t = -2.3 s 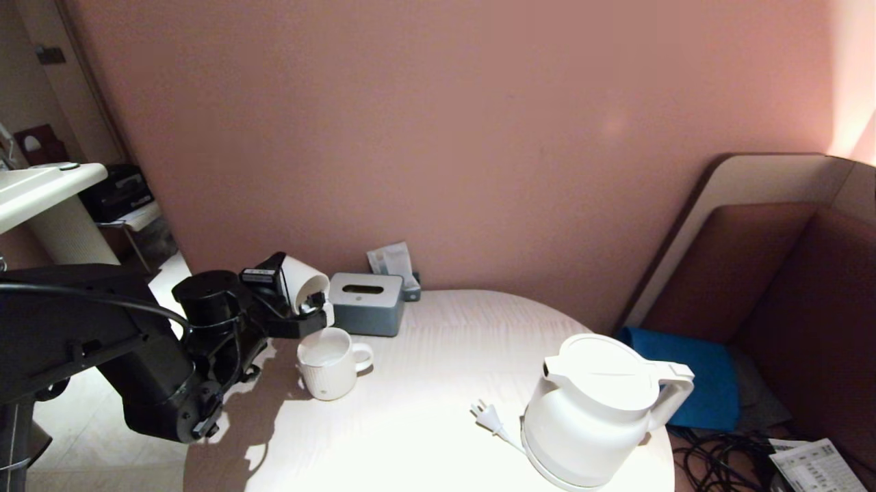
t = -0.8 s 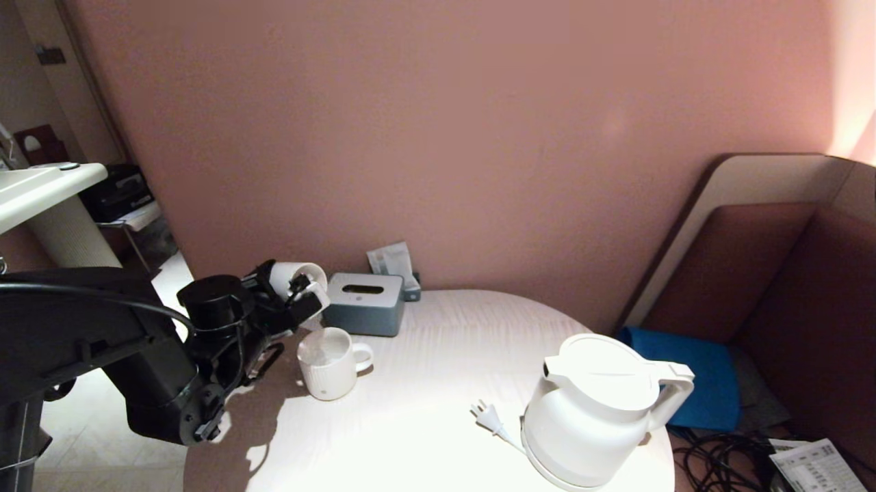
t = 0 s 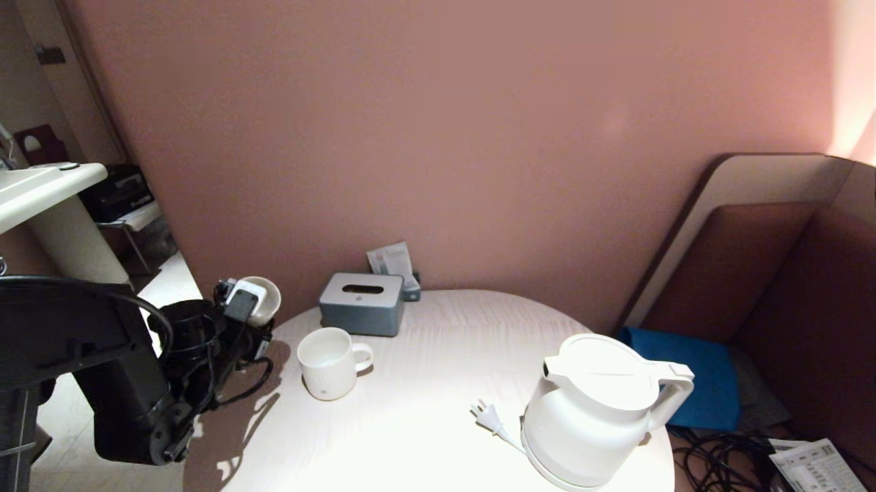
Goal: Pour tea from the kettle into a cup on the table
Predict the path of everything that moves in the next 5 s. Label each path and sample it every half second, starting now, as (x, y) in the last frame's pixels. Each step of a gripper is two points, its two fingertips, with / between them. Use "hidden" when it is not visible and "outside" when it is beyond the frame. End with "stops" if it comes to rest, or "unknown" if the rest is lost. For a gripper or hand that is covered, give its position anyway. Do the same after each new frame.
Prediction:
white cup: (256, 302) (247, 343) (239, 383) (247, 401) (268, 412) (296, 422) (305, 426) (304, 430) (304, 434) stops
robot's left gripper: (228, 300)/(269, 314) (223, 348)/(266, 356) (215, 397)/(260, 402) (223, 407)/(268, 412) (248, 426)/(293, 433) (284, 433)/(327, 439) (289, 444)/(334, 449) (289, 446)/(334, 451) (284, 444)/(340, 451) (267, 451)/(330, 460) (251, 407)/(320, 414)

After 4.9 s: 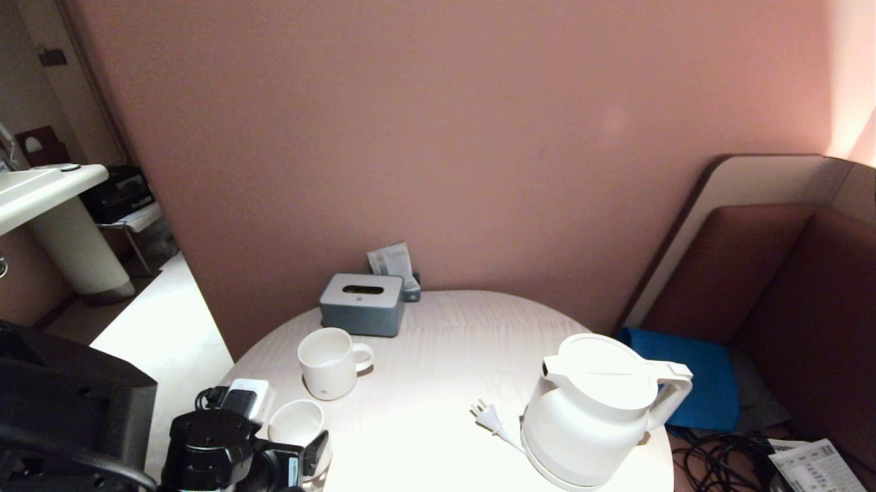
robot's left gripper: (259, 421)/(325, 428) (216, 406)/(293, 416) (162, 384)/(249, 389) outside/(119, 367) outside outside outside outside outside outside outside

